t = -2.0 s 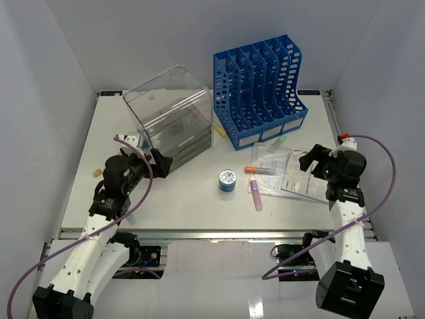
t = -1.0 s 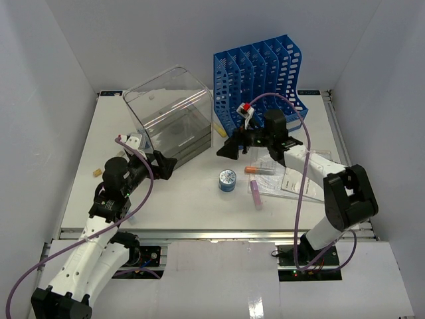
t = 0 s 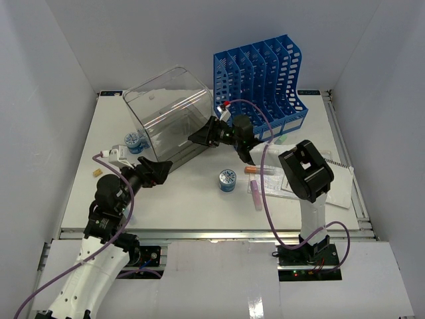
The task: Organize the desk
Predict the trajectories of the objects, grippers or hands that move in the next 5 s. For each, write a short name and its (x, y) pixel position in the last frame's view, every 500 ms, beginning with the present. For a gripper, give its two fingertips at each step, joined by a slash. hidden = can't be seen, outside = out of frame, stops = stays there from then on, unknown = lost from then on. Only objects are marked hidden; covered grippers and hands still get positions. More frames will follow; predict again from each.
blue jar with patterned lid: (227, 181) (227, 181) (227, 181) (227, 181) (227, 181) (227, 181) (227, 181) (227, 181) (225, 184) (213, 163) (187, 128)
robot's left gripper: (155, 164)/(171, 162) (155, 165)/(170, 162) (159, 163)/(174, 159) (168, 153)/(181, 154) (174, 138)/(184, 138) (182, 136)/(182, 136) (179, 130)/(179, 130) (179, 130)/(179, 130) (180, 129)/(180, 129) (179, 119)/(179, 119) (176, 111)/(176, 111)
robot's right gripper: (188, 137)/(192, 140) (191, 135)/(191, 135) (207, 122)/(207, 122) (210, 118)/(210, 118) (209, 119)/(209, 119) (205, 132)/(208, 129) (219, 166)/(230, 151) (221, 186)/(232, 171) (222, 189)/(229, 176) (209, 165)/(217, 149) (185, 131)/(196, 123)

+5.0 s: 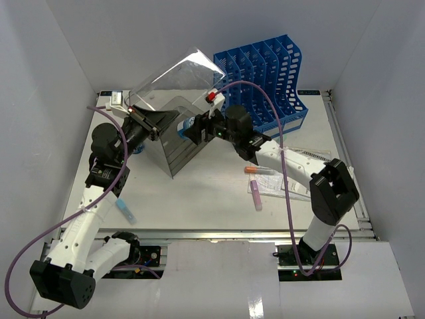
blue jar with patterned lid: (187, 128) (184, 127) (179, 125) (174, 119) stops
robot's left gripper: (176, 111)/(176, 111) (175, 106)/(175, 106) (175, 106)/(175, 106) (174, 112)/(174, 112) (174, 116)/(174, 116) (172, 132)/(176, 119) (146, 166)/(157, 154) (126, 174)/(138, 156) (112, 160)/(121, 142) (117, 143)/(127, 127) (125, 140)/(138, 127)
robot's right gripper: (185, 131)/(196, 124) (182, 128)/(194, 126) (182, 123)/(197, 122) (208, 120)/(212, 118) (203, 97)/(206, 99) (202, 91)/(203, 94) (202, 92)/(203, 95) (202, 96)/(203, 99) (202, 98)/(203, 101) (202, 99)/(203, 101) (202, 102)/(203, 105)

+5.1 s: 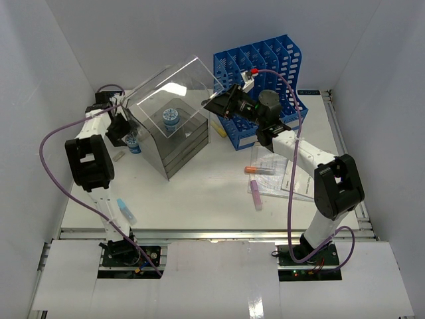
blue jar with patterned lid: (133, 143) (132, 144) (116, 146) (134, 159) (164, 174) (180, 177) (195, 168) (190, 155) (178, 140) (172, 134) (172, 134)
robot's left gripper: (126, 145)/(141, 133) (125, 150)/(139, 141) (111, 151)/(122, 138) (131, 166)/(138, 151) (159, 179)/(167, 167) (180, 182)/(192, 174) (191, 172)/(208, 169) (180, 145)/(200, 145) (170, 135)/(191, 134) (163, 134)/(182, 132) (162, 134)/(180, 133)

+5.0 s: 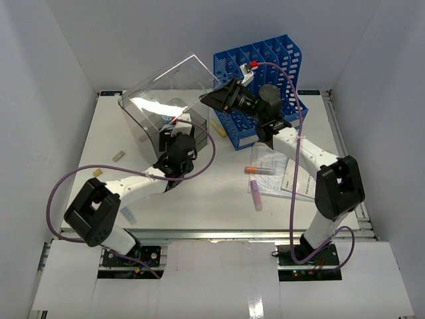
clear plastic organizer with lid and drawers: (169, 115) (169, 115) (169, 115) (168, 117) (167, 119) (166, 121) stops
robot's left gripper: (162, 134)/(180, 133) (162, 136)/(182, 134) (165, 137)/(188, 139) (172, 145)/(192, 152) (185, 153)/(206, 166) (177, 168)/(196, 171) (169, 180)/(186, 177) (149, 187)/(166, 181) (146, 189)/(162, 182) (148, 190)/(164, 182) (145, 188)/(162, 179)
robot's right gripper: (199, 97)/(201, 99) (199, 97)/(201, 99) (199, 97)/(201, 99) (200, 97)/(201, 99) (200, 100)/(202, 102) (211, 145)/(221, 143) (211, 158)/(216, 154) (190, 146)/(196, 146) (188, 143)/(191, 144) (188, 142)/(189, 143) (207, 154)/(208, 155)

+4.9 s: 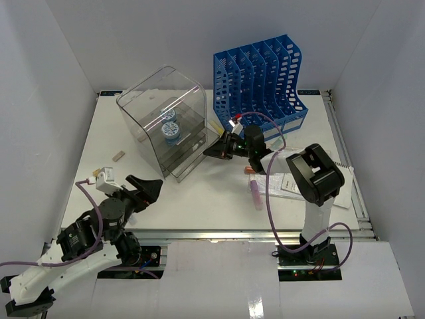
robot's left gripper: (145, 189)/(161, 180) (144, 181)/(165, 173) (126, 137)/(151, 128) (76, 118)/(95, 112) (122, 79)/(170, 83) (67, 40)/(119, 33) (178, 34)/(208, 43) (73, 65)/(93, 49) (76, 123)/(82, 102) (107, 160)/(107, 144) (121, 158)/(122, 143)
robot's right gripper: (204, 152)/(205, 152) (207, 152)/(215, 151) (221, 171)/(223, 155) (233, 186)/(233, 166) (237, 186)/(236, 167) (238, 185)/(238, 166) (240, 186)/(241, 167) stops

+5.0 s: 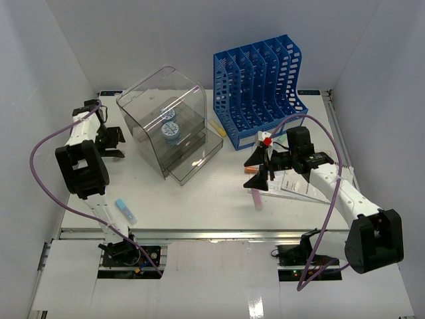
gray rectangular eraser: (118, 156) (118, 156) (118, 156) hidden hidden hidden (112, 163) (149, 162) (161, 158) (194, 160) hidden
robot's left gripper: (122, 157)/(122, 143) (119, 159)/(119, 145) (121, 163)/(121, 150) (120, 163)/(119, 151) (118, 161)/(118, 158) (116, 164)/(116, 161) (123, 168)/(124, 165) (154, 170)/(156, 169) (166, 166)/(168, 166) (208, 166)/(211, 167) (196, 152)/(199, 154)
robot's right gripper: (243, 184)/(244, 165) (243, 184)/(244, 166) (244, 183)/(246, 165) (246, 182)/(248, 165) (248, 180)/(250, 164) (252, 177)/(255, 160) stops

